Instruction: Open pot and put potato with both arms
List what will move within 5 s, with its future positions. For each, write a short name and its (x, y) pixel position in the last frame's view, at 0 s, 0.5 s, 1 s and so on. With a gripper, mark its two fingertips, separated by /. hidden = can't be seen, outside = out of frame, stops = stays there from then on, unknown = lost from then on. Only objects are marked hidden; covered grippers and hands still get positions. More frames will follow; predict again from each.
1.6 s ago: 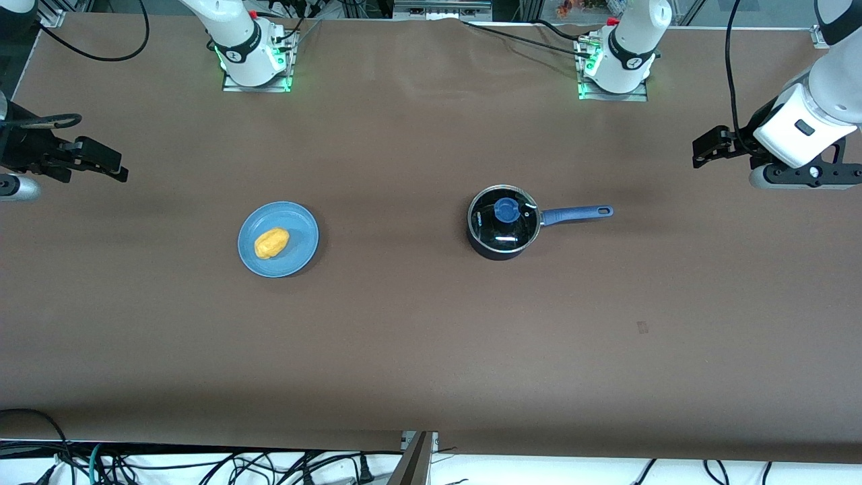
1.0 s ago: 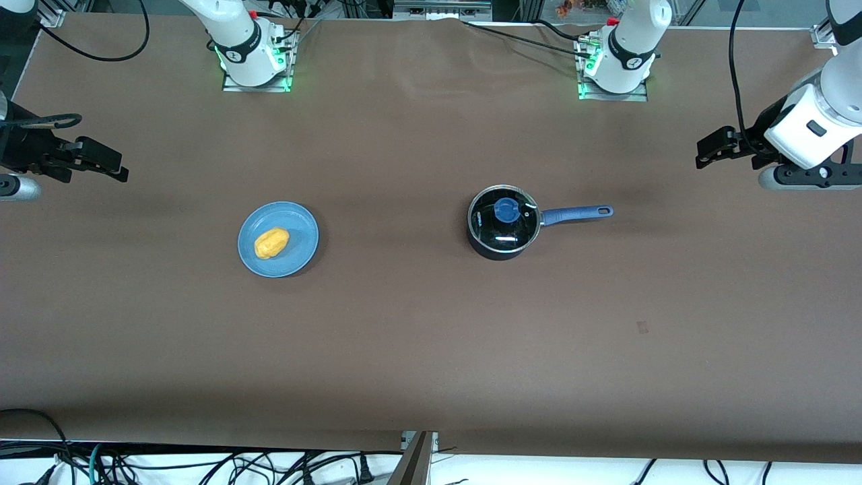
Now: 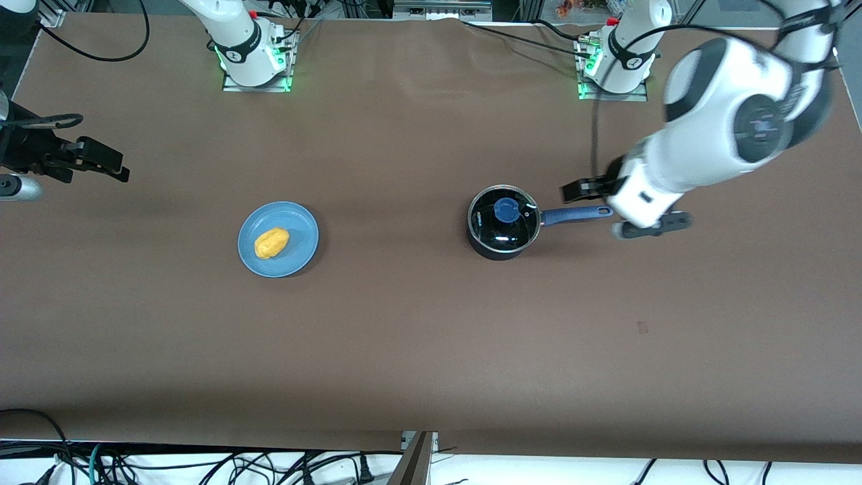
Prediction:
yellow potato: (272, 243) (272, 243) (272, 243) (272, 243) (272, 243) (272, 243) (271, 241) (300, 241) (379, 230) (453, 221) (486, 221)
glass lid with blue knob: (504, 218) (504, 218) (504, 218) (504, 218) (504, 218) (504, 218) (519, 208) (573, 217) (630, 238) (680, 256) (675, 258)
robot's left gripper: (568, 196)/(609, 191) (494, 202)/(533, 193) (488, 203)/(524, 194) (487, 205)/(520, 196) (491, 208)/(517, 201) (492, 208)/(515, 202) (503, 197)/(527, 191) (587, 207)/(613, 206) (668, 219)/(694, 223) (675, 243)/(698, 247) (670, 243)/(698, 250)
robot's right gripper: (73, 178)/(125, 177) (87, 191)/(137, 191) (132, 212)/(176, 217) (205, 221)/(242, 232) (245, 218)/(275, 238) (257, 229)/(283, 251) (262, 233)/(280, 248) (265, 239)/(282, 253) (354, 222)/(377, 230) (448, 215)/(470, 220) (480, 213)/(501, 217)

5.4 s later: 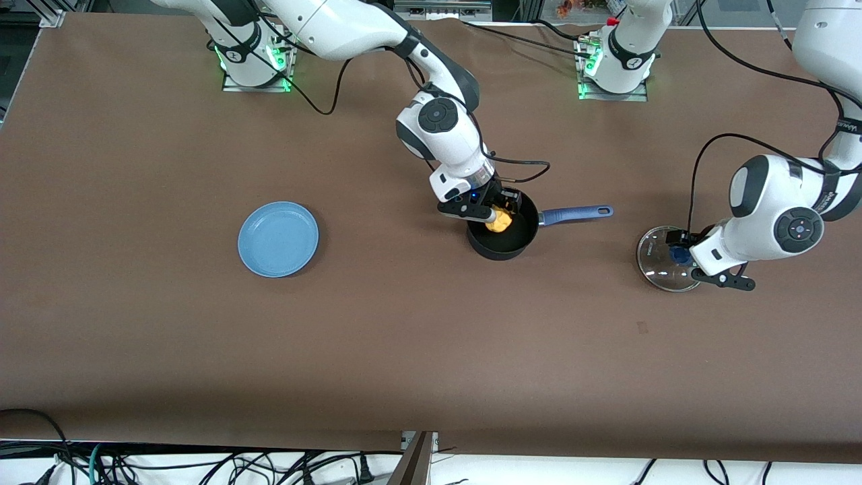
robot's left gripper: (671, 242)/(708, 250) (698, 222)/(740, 226) (729, 186)/(781, 192) (716, 182)/(769, 188) (701, 171)/(753, 177) (697, 166)/(750, 174) (712, 174)/(767, 182) (705, 174)/(760, 182) stops
robot's right gripper: (491, 213)/(512, 216) (482, 210)/(516, 215) (425, 212)/(466, 218) (300, 211)/(347, 211) (163, 195)/(216, 190) (70, 166)/(127, 163) (40, 142)/(100, 141) (61, 144)/(118, 147) (65, 146)/(122, 149) stops

